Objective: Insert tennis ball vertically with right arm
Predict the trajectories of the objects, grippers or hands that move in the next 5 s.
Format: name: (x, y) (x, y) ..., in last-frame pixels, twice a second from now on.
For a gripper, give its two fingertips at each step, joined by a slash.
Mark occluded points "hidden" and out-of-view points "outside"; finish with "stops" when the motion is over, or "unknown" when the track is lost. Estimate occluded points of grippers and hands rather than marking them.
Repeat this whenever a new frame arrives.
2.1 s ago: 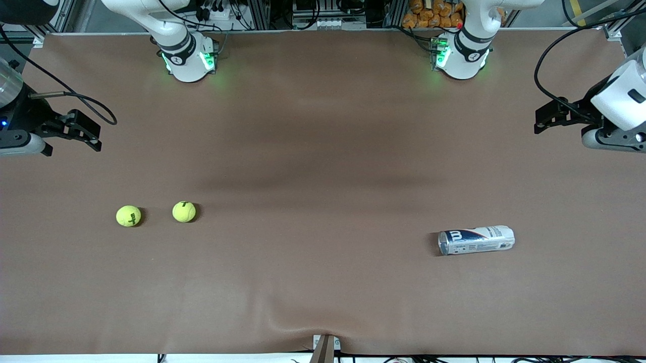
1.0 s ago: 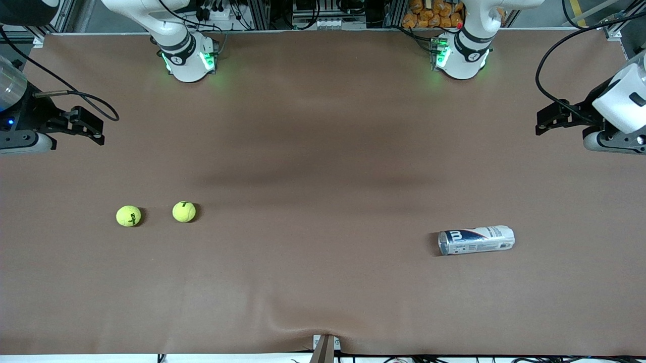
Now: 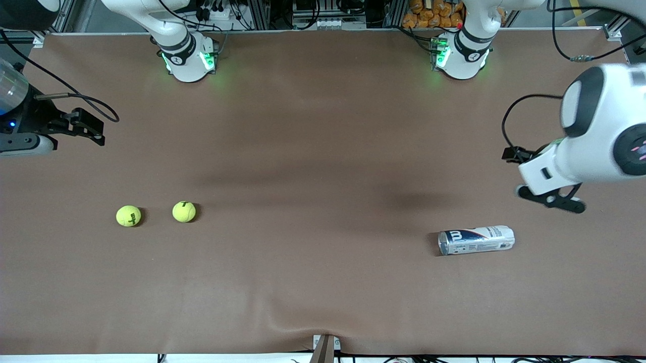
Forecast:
yellow tennis ball: (184, 212) (184, 212) (184, 212) (184, 212) (184, 212) (184, 212) (184, 212) (184, 212) (184, 212) (177, 210) (154, 203)
white and blue tennis ball can: (476, 240) (476, 240) (476, 240) (476, 240) (476, 240) (476, 240) (475, 239) (469, 239) (437, 236) (384, 230) (332, 227)
robot's left gripper: (511, 160)/(549, 169) (507, 178)/(538, 200) (500, 196)/(521, 222) (493, 217)/(504, 246) (486, 224)/(495, 252) (480, 223)/(488, 250) (480, 223)/(487, 249) (479, 231)/(483, 246) (448, 231)/(452, 247) (391, 217)/(396, 234) (332, 221)/(340, 238)
robot's right gripper: (59, 146)/(102, 142) (82, 172)/(121, 168) (114, 206)/(150, 201) (136, 225)/(168, 220) (150, 227)/(180, 223) (160, 218)/(188, 214) (163, 215)/(189, 211) (170, 214)/(195, 210) (173, 213)/(196, 210) (175, 213)/(192, 210) (146, 206)/(167, 202)

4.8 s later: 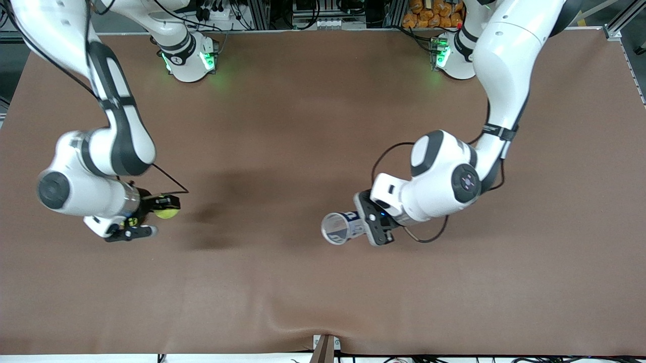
yellow tennis ball: (167, 207) (134, 197) (133, 196) (133, 194) (158, 189) (238, 179) (264, 193) (275, 202) (278, 204) (281, 207) (283, 205)
white and blue tennis ball can: (348, 226) (305, 229) (295, 220) (286, 211) (279, 204) stops
robot's left gripper: (353, 216)/(359, 233) (302, 227)/(312, 243) (278, 223)/(290, 235) (277, 210)/(288, 220) (274, 207)/(285, 217) (277, 209)/(288, 218) stops
robot's right gripper: (158, 209)/(177, 205) (125, 200)/(148, 197) (106, 195)/(130, 191) (106, 196)/(130, 193) (150, 190)/(173, 191) (231, 177)/(252, 182) (255, 191)/(276, 198) (265, 198)/(286, 205) (267, 200)/(288, 206) (262, 197)/(291, 207) (229, 202)/(260, 210)

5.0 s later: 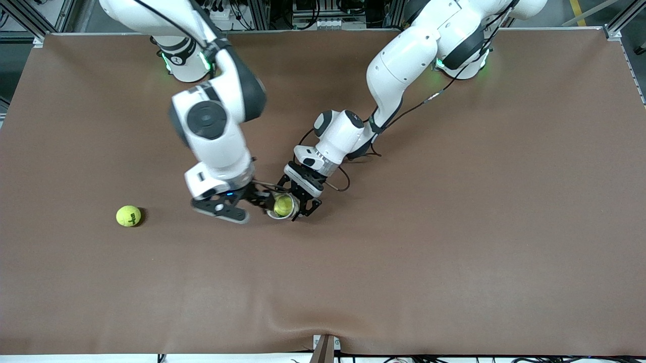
yellow tennis ball: (128, 216) (128, 216) (128, 216) (128, 216) (128, 216) (128, 216) (128, 215) (135, 207) (188, 195) (252, 192) (284, 193)
robot's right gripper: (233, 202)/(264, 210) (141, 211)/(177, 211) (82, 210)/(116, 209) (96, 219)/(126, 215) (101, 220)/(129, 217) (114, 219)/(140, 216) (121, 219)/(138, 217) (118, 211)/(137, 209) (179, 195)/(200, 198) (244, 187)/(264, 195) (277, 189)/(296, 198)

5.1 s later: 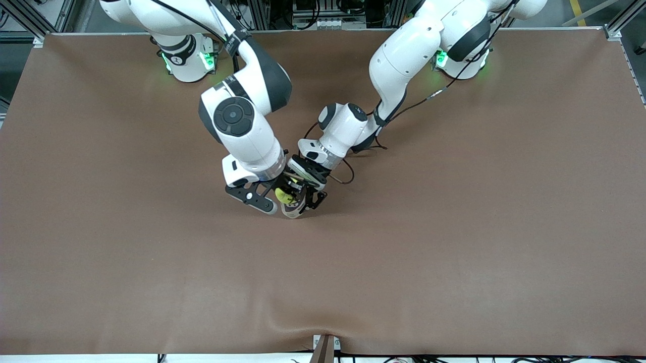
robot's left gripper: (283, 198)/(300, 212) (285, 196)/(302, 210) (285, 198)/(303, 213) (280, 197)/(298, 212) (285, 201)/(303, 216) (285, 200)/(304, 216) (285, 199)/(306, 216) (289, 194)/(310, 211) (312, 181)/(333, 200) (387, 183)/(410, 206) (485, 183)/(516, 205)
robot's right gripper: (278, 189)/(297, 197) (277, 187)/(301, 198) (264, 190)/(292, 203) (176, 189)/(210, 195) (92, 179)/(130, 180) (70, 161)/(111, 161) (68, 159)/(109, 159) (62, 148)/(103, 148) (68, 145)/(109, 144) stops

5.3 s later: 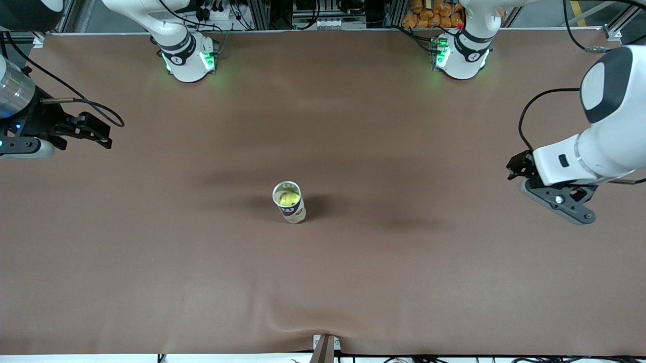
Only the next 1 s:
robot's left gripper: (512, 179)/(548, 200) (534, 164)/(578, 169) (547, 146)/(591, 140)

